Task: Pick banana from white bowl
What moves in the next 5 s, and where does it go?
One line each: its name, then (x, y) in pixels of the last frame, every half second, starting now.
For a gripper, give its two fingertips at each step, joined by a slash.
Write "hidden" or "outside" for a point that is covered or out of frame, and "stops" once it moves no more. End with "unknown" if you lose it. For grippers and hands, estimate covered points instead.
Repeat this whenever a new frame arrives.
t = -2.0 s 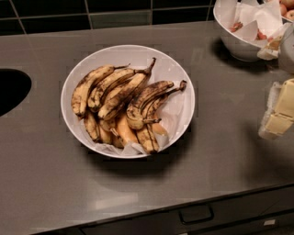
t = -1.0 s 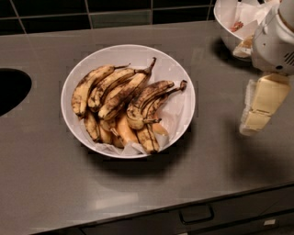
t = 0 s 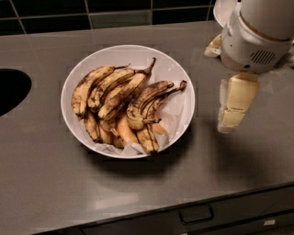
robot gripper: (207, 54)/(223, 130) (179, 45)/(203, 129) (155, 41)/(187, 130) (151, 38)/(185, 127) (144, 29)/(180, 117) (134, 32)/(172, 108) (126, 42)/(162, 105) (119, 60)/(143, 100) (116, 72)/(132, 98) (113, 82)/(124, 99) (107, 78)/(126, 107)

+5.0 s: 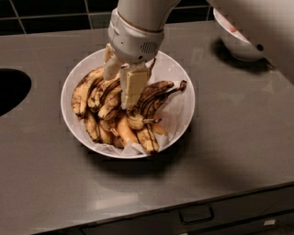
robot gripper: (107, 78)/(126, 107) (105, 74)/(130, 112) (107, 78)/(127, 109) (106, 77)/(126, 109) (104, 79)/(122, 110) (100, 81)/(117, 114) (96, 84)/(112, 117) (97, 87)/(112, 121) (101, 87)/(114, 122) (104, 88)/(116, 122) (106, 91)/(116, 120)

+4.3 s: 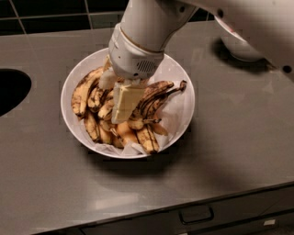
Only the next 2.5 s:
brown-spotted banana: (125, 93) (125, 94) (124, 94) (124, 93) (124, 91) (114, 83)
robot gripper: (103, 87)/(116, 122) (105, 90)/(116, 120) (107, 93)/(116, 119) (108, 95)/(116, 116) (107, 93)/(114, 112) (95, 79)/(101, 103)

